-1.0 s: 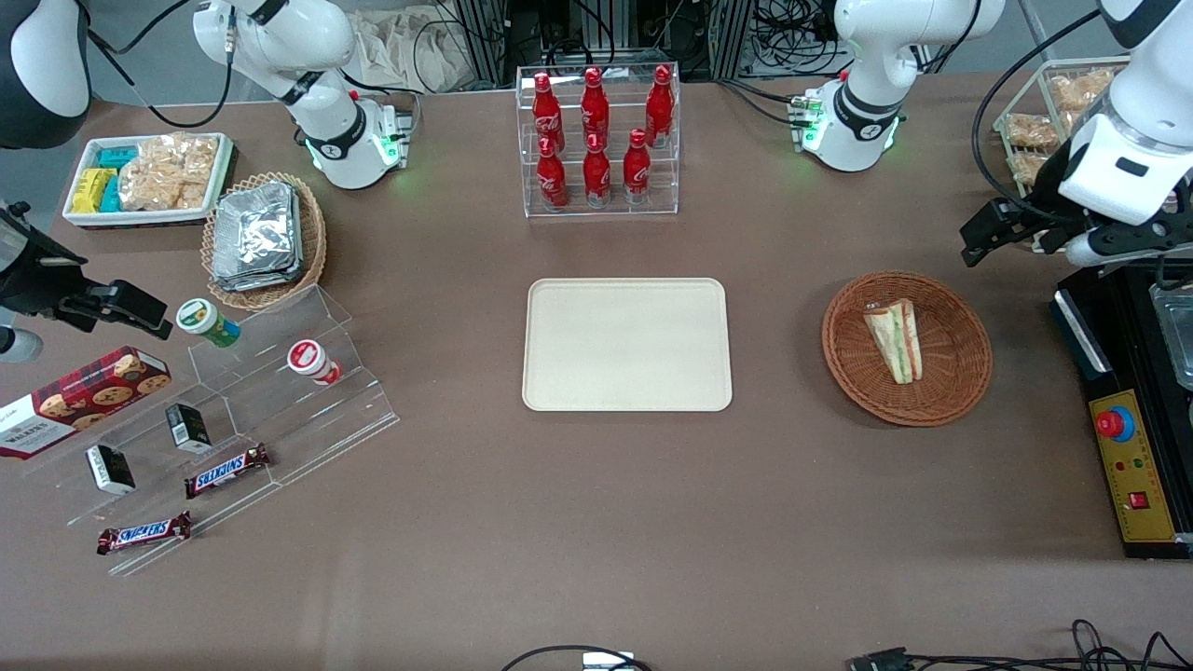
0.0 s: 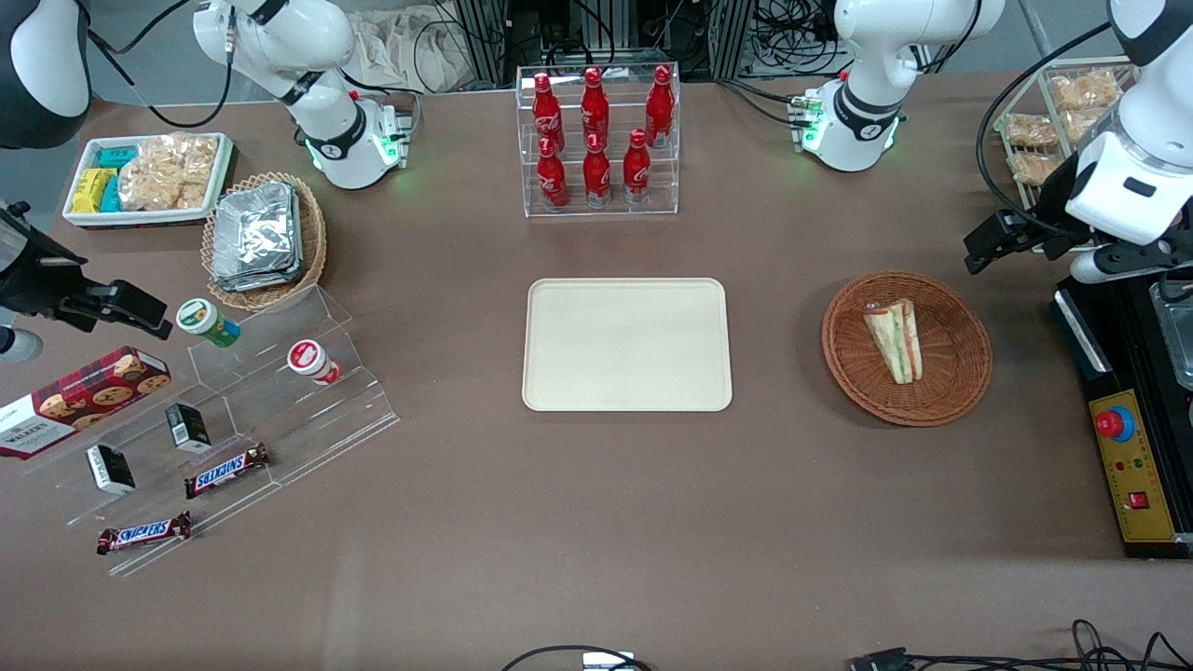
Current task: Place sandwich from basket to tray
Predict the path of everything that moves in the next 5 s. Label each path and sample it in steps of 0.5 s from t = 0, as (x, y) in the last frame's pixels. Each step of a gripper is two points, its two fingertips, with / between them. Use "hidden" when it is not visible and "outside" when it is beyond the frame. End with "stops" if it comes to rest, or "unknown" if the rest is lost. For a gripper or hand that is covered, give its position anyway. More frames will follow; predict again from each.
wrapped triangular sandwich: (897, 339) (897, 339) (897, 339) (897, 339) (897, 339) (897, 339) (911, 330) (977, 283) (976, 257) (840, 280) (766, 302)
gripper: (971, 268)/(1042, 254) (988, 282)/(1057, 265) (934, 317)/(992, 300) (894, 329)/(941, 311) (873, 337)/(915, 319) (876, 336)/(907, 323) (893, 326)/(908, 319) (966, 270)/(978, 266) (975, 238)/(987, 235) (850, 253)/(861, 251) (718, 289)/(728, 288)

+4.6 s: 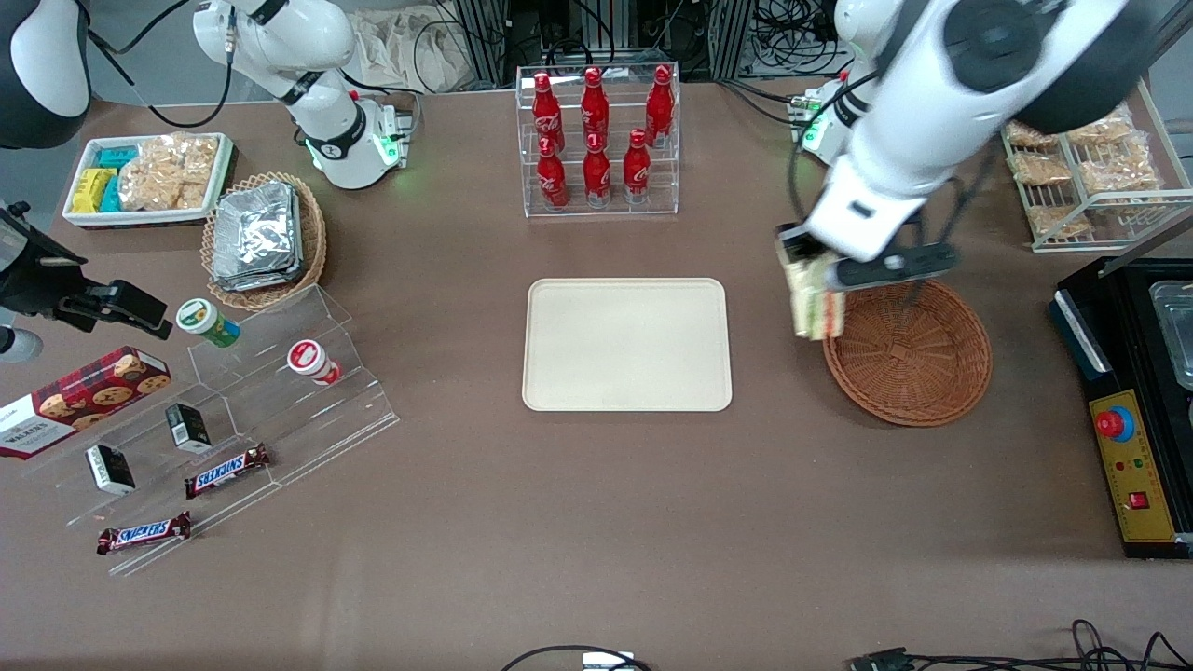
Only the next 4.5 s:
wrapped triangular sandwich: (809, 285) (753, 308) (697, 330) hidden hidden hidden hidden (697, 332) stops
gripper: (803, 265)/(815, 263) (713, 298)/(723, 298) (696, 313)/(704, 313) (689, 321)/(698, 320) (691, 319)/(699, 319) (680, 322)/(717, 320) (675, 322)/(723, 319) (724, 315)/(783, 305) (783, 296)/(850, 282) (900, 263)/(970, 249)

